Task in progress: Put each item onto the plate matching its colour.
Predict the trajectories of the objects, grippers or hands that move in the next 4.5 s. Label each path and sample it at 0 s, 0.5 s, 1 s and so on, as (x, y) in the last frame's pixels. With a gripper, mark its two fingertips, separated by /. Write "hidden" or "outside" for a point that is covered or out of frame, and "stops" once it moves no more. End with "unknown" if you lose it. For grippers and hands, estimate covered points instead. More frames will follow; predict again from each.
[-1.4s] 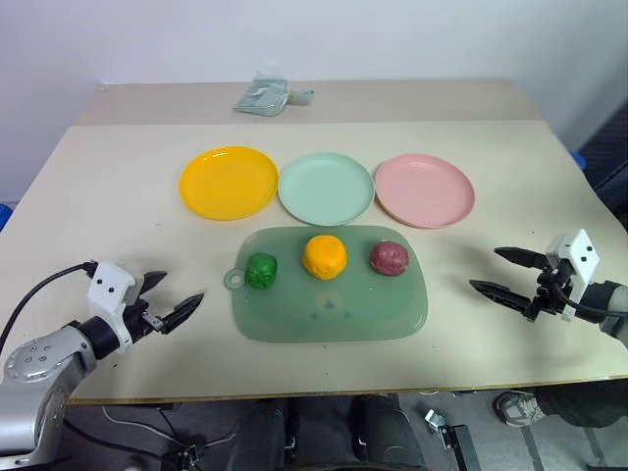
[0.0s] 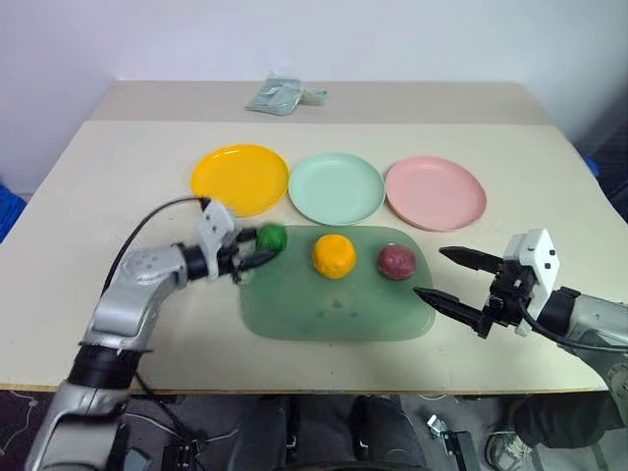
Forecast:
green dough ball: (271, 239) (328, 191) (356, 195) (362, 198) (363, 198) (361, 198) (361, 198) (363, 198) (358, 198) (355, 197)
yellow dough ball: (334, 256) (334, 257) (337, 256) (339, 255) (324, 242) (315, 236) (304, 225) (248, 182) (232, 180) (228, 182)
purplish-red dough ball: (396, 262) (399, 263) (400, 263) (400, 263) (402, 264) (401, 264) (401, 263) (402, 264) (398, 262) (401, 225)
left gripper: (279, 252)/(261, 232) (334, 194)/(311, 175) (339, 244)/(326, 205) (337, 262)/(331, 230) (280, 202)/(264, 185) (305, 195)/(279, 170) (313, 239)/(296, 212) (265, 190)/(241, 170) (293, 227)/(272, 191) (323, 286)/(311, 239)
right gripper: (412, 288)/(439, 250) (407, 279)/(434, 242) (406, 278)/(434, 242) (404, 277)/(431, 242) (403, 275)/(429, 239) (400, 274)/(427, 237) (399, 277)/(426, 241) (397, 274)/(423, 236) (385, 275)/(411, 241) (390, 236)/(413, 216)

